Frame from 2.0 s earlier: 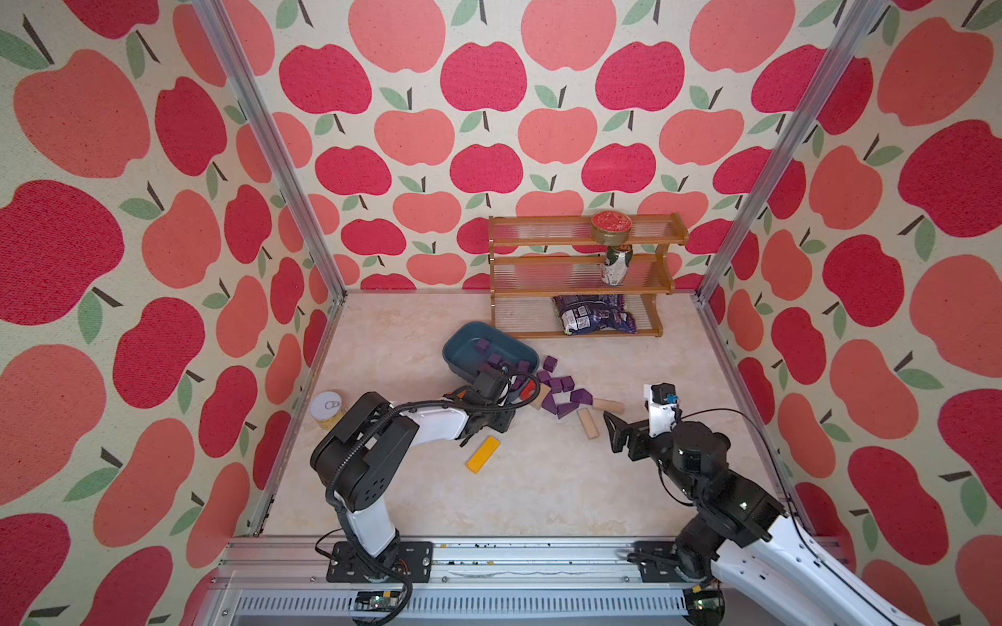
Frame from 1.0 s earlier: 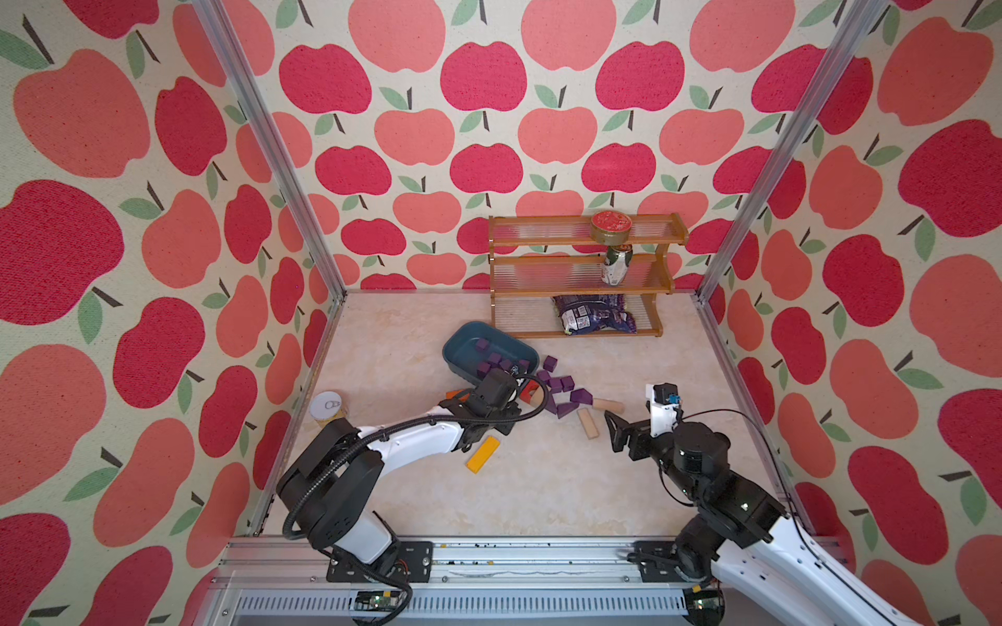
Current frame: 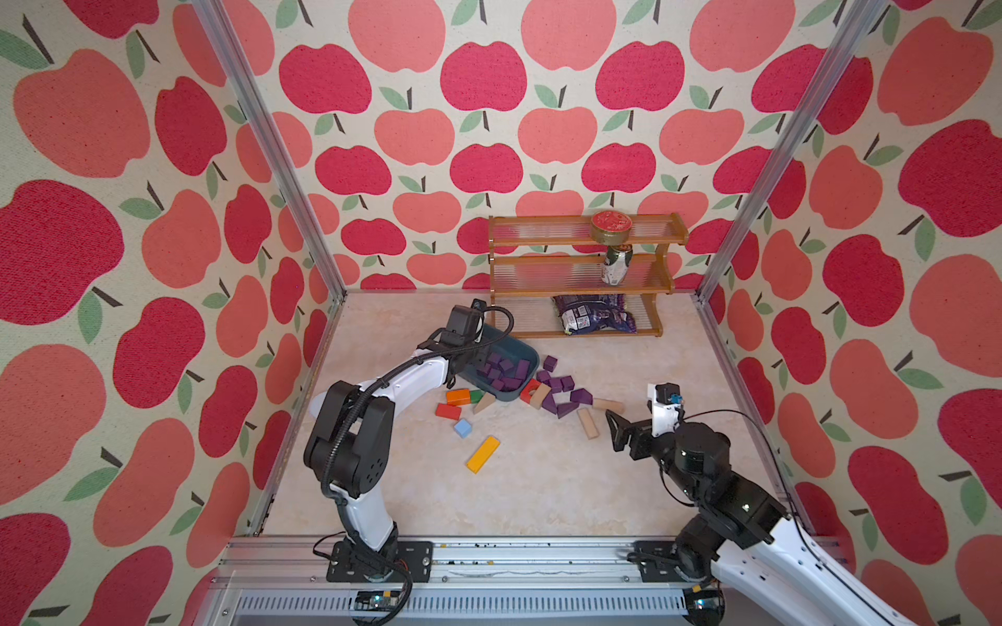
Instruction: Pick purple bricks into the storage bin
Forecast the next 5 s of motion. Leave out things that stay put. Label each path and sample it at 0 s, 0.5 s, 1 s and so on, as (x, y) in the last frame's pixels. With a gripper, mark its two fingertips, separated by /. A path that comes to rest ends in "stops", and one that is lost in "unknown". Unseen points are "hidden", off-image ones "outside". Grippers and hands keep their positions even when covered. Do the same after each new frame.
robot's left gripper: (472, 342)/(483, 346) (463, 343)/(475, 346) (456, 334)/(490, 343) (454, 354)/(495, 367) (433, 392)/(474, 406) (436, 399)/(475, 413) stops
robot's right gripper: (607, 412)/(646, 404) (607, 415)/(647, 407) (606, 416)/(646, 408) (594, 412)/(633, 403) (562, 394)/(591, 387) (555, 405)/(574, 400) (557, 411)/(577, 405) (558, 407)/(578, 402) (566, 409)/(586, 404) (559, 408)/(578, 404) (557, 402)/(571, 399)

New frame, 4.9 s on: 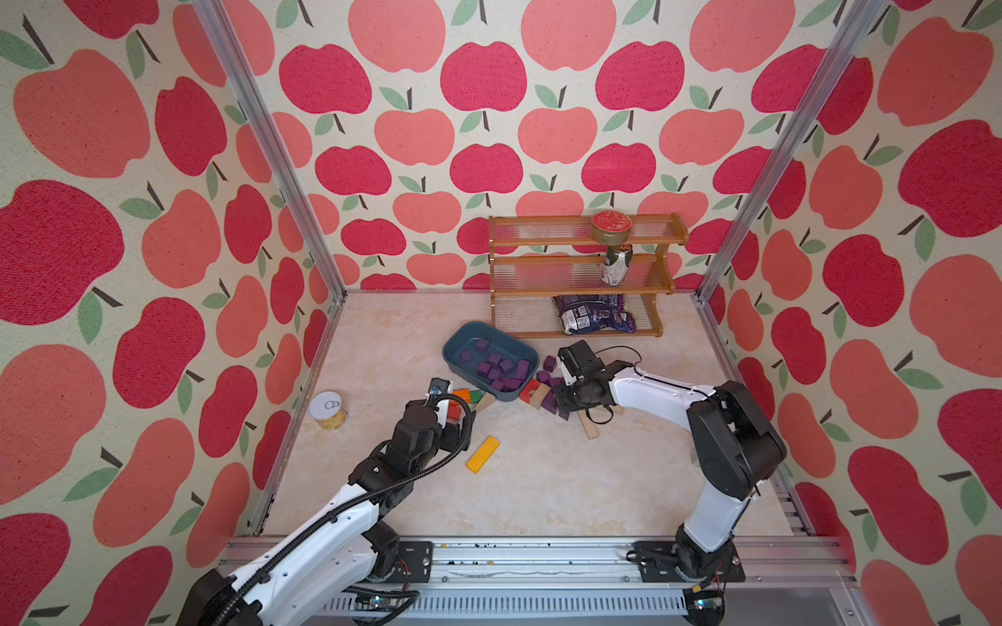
purple rectangular brick: (567, 410) (567, 410) hidden hidden hidden hidden hidden hidden hidden (514, 355) (512, 357)
robot's right gripper: (556, 403)/(573, 399) (559, 404)/(574, 401) (557, 412)/(571, 409) (561, 412)/(571, 410) (563, 409)/(573, 407) (555, 387)/(565, 385) (538, 356)/(548, 354) (511, 356)/(520, 354) (507, 355)/(515, 353) (508, 355)/(523, 351) (517, 354)/(533, 349)

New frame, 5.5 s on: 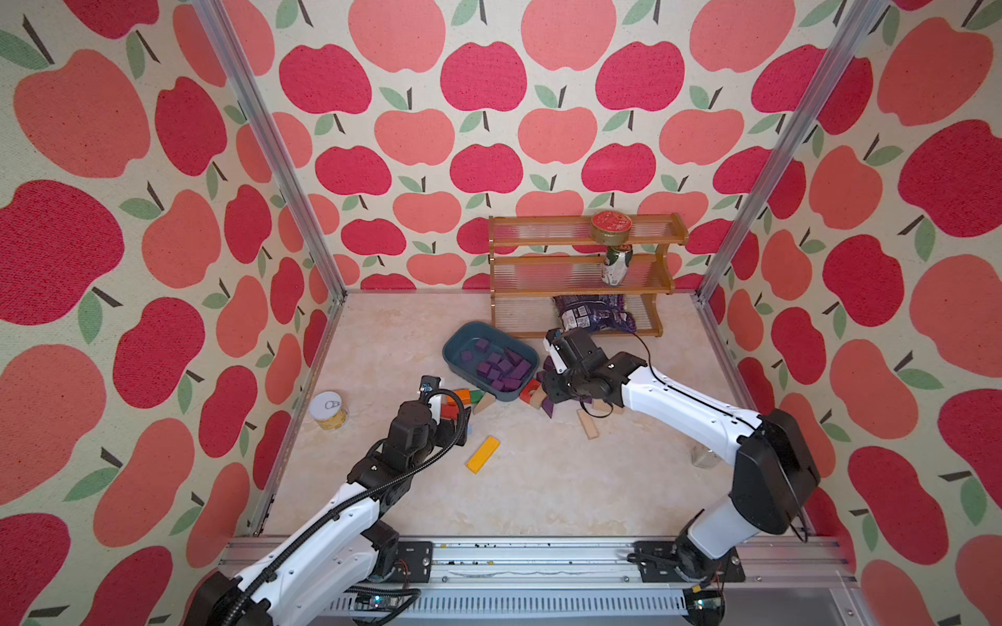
robot's right gripper: (543, 387)/(560, 382) (537, 399)/(553, 394) (541, 403)/(556, 400) (545, 406)/(560, 403) (546, 403)/(562, 400) (546, 398)/(561, 395) (546, 398)/(561, 395) (545, 397)/(560, 395) (546, 394)/(561, 392) (542, 386)/(557, 384) (530, 366)/(545, 364)

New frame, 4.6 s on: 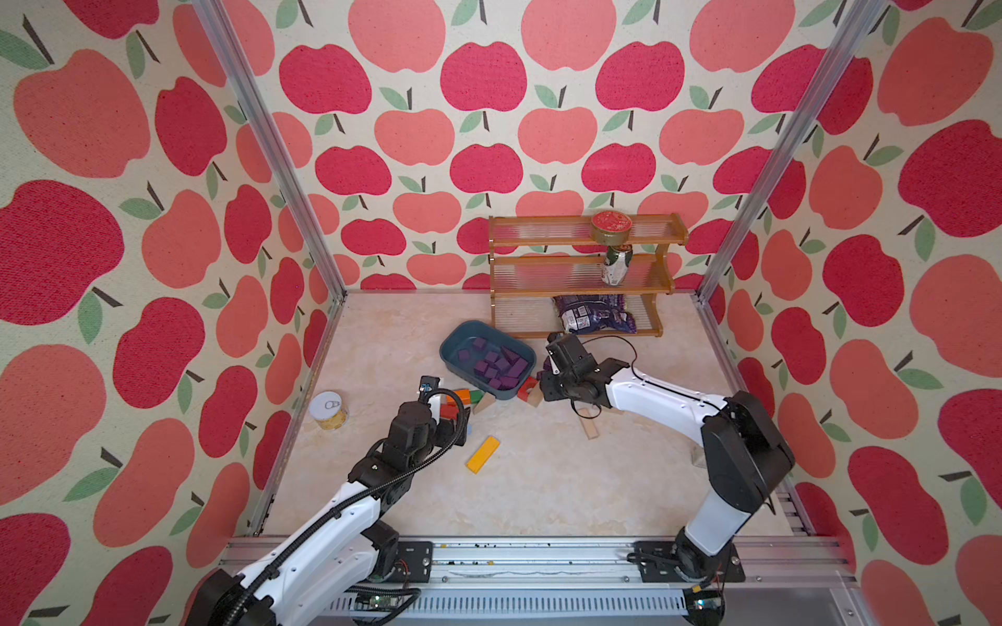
purple triangular brick: hidden hidden (493, 349) (486, 351) (474, 355) stops
robot's left gripper: (428, 402)/(467, 410) (428, 402)/(467, 410) (427, 401)/(466, 409) (426, 401)/(465, 409) (426, 402)/(465, 409) (425, 402)/(465, 409) (425, 402)/(465, 409) (433, 403)/(471, 412) (443, 404)/(479, 416) (450, 407)/(485, 423) (452, 410)/(487, 426)
robot's right gripper: (541, 386)/(557, 383) (524, 360)/(539, 358) (494, 347)/(508, 344) (479, 344)/(491, 340) (471, 349)/(487, 343) (480, 349)/(497, 343) (531, 355)/(553, 348) (558, 382)/(582, 377) (576, 391)/(601, 385) (588, 394)/(612, 385) (600, 393)/(623, 382)

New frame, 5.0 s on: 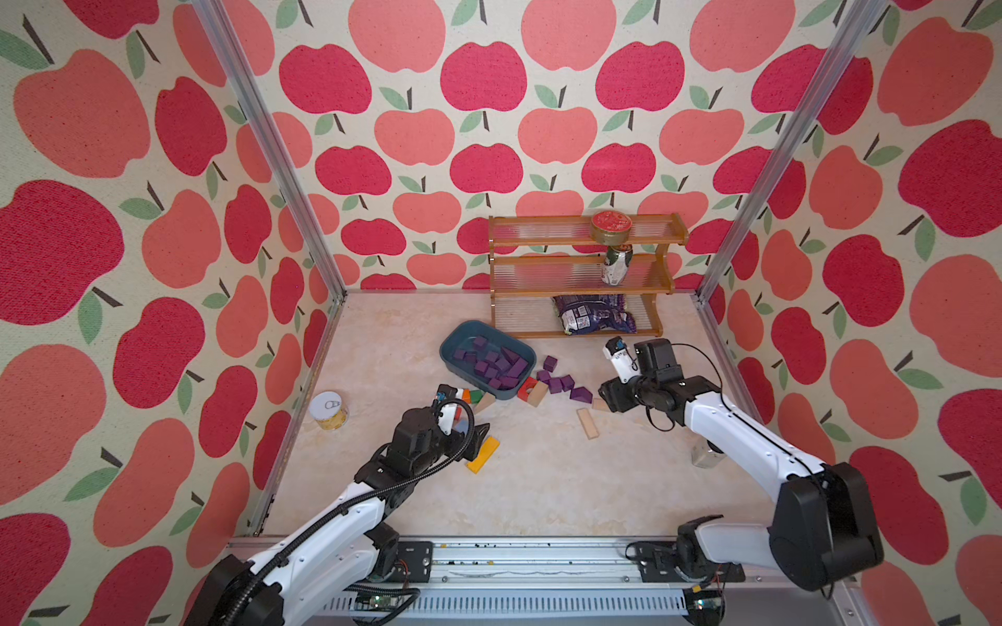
purple wedge brick: (581, 394) (581, 394) (581, 394) (581, 394) (581, 394) (581, 394) (581, 394) (582, 394) (579, 390) (581, 385) (540, 385)
robot's right gripper: (600, 393)/(623, 382) (584, 390)/(599, 376) (578, 389)/(592, 376) (580, 392)/(592, 380) (583, 401)/(595, 389) (577, 402)/(589, 390) (577, 398)/(587, 387) (577, 397)/(585, 389) (575, 392)/(582, 384) (575, 385)/(583, 379) (530, 381)/(539, 375)

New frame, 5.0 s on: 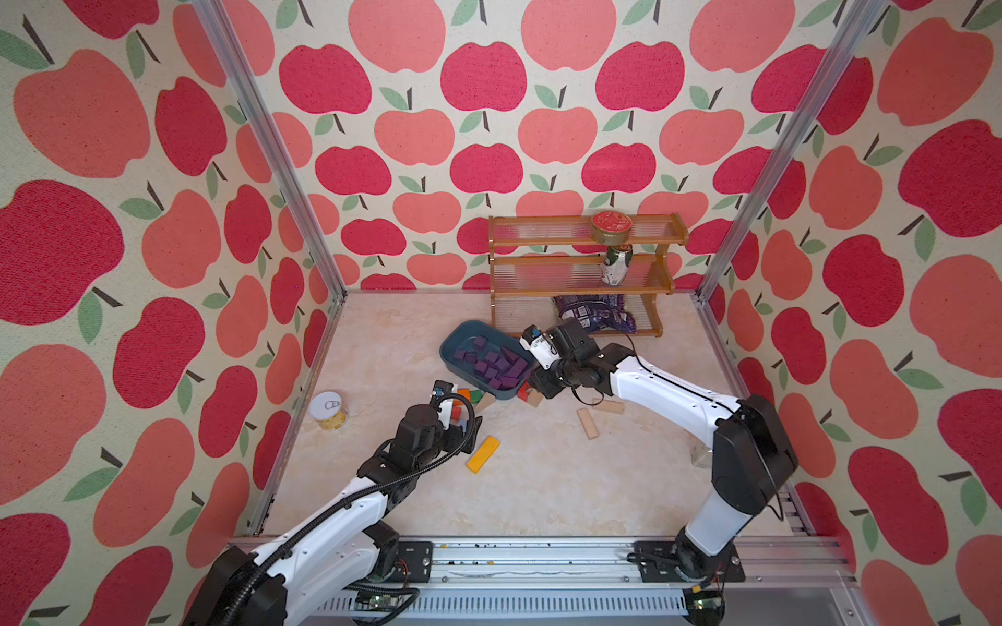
purple wedge brick: (540, 385) (516, 363) (493, 351) stops
robot's left gripper: (442, 406)/(479, 419) (437, 402)/(475, 413) (434, 401)/(472, 411) (433, 402)/(472, 411) (433, 402)/(472, 411) (434, 402)/(472, 412) (463, 391)/(500, 403) (500, 376)/(535, 391) (527, 369)/(559, 385) (545, 374)/(564, 385) (544, 378)/(562, 390)
robot's right gripper: (530, 381)/(539, 375) (495, 349)/(505, 344) (488, 344)/(497, 338) (487, 342)/(496, 335) (485, 345)/(501, 333) (515, 339)/(535, 328) (567, 386)/(595, 374) (589, 410)/(621, 392) (599, 414)/(634, 394) stops

